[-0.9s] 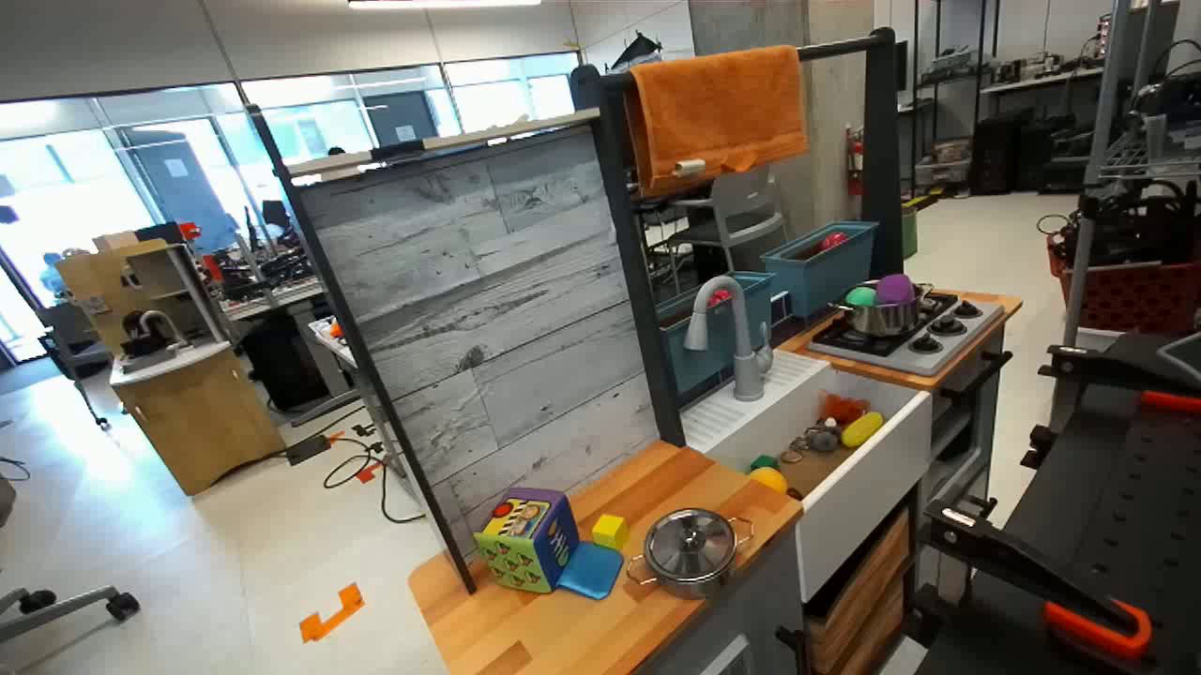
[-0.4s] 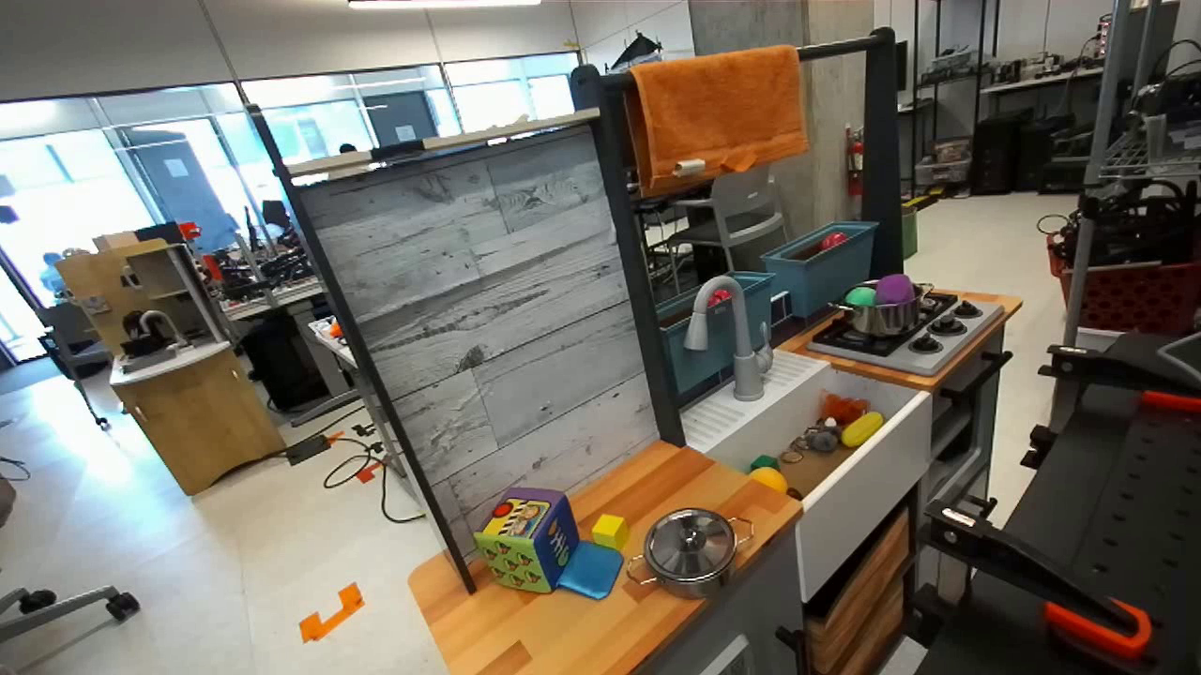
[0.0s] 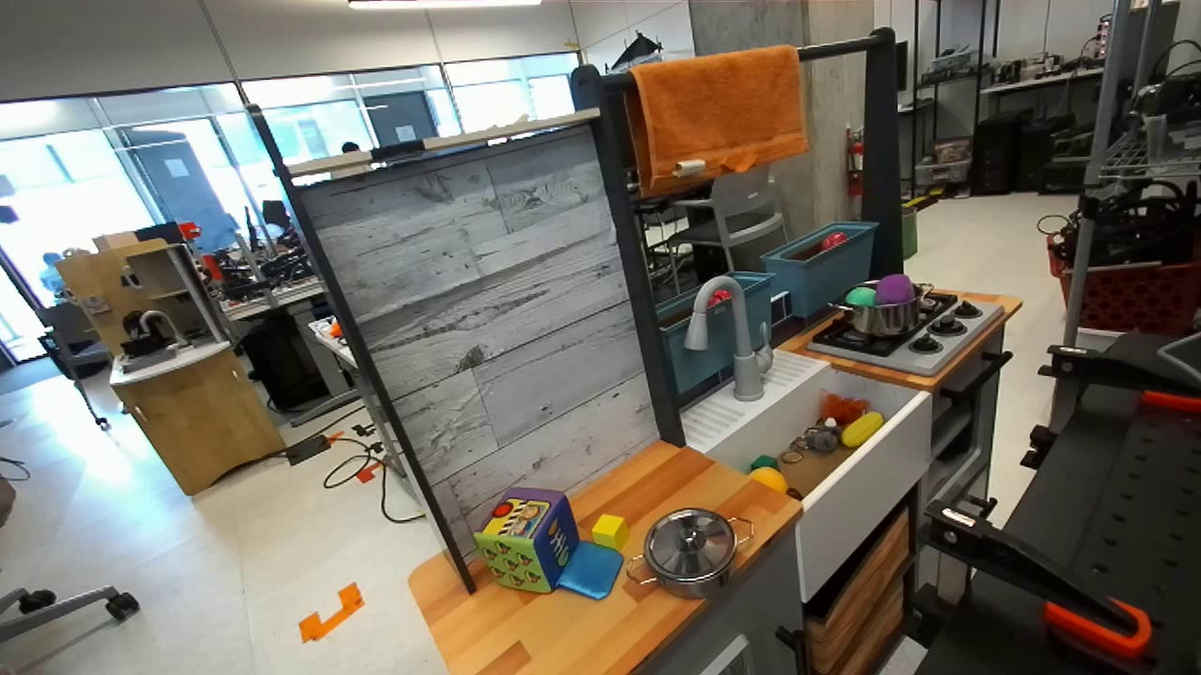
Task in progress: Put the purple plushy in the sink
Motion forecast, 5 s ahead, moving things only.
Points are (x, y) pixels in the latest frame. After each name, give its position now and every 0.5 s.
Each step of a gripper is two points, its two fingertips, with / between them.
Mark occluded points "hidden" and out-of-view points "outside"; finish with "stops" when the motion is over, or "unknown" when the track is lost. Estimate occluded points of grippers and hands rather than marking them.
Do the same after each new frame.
purple plush toy: (895, 294) (895, 294) (895, 294) (895, 294) (895, 294) (895, 294) (896, 294) (896, 293) (886, 269) (876, 242) (870, 290)
gripper: outside (980, 58)/(899, 62) (928, 131)/(857, 129) (911, 204)/(846, 203) (926, 242)/(863, 242) (925, 280)/(865, 280) (932, 286)/(878, 284) (915, 295)/(891, 294) (898, 275)/(885, 274) (889, 244)/(874, 244) (897, 242)/(854, 244)

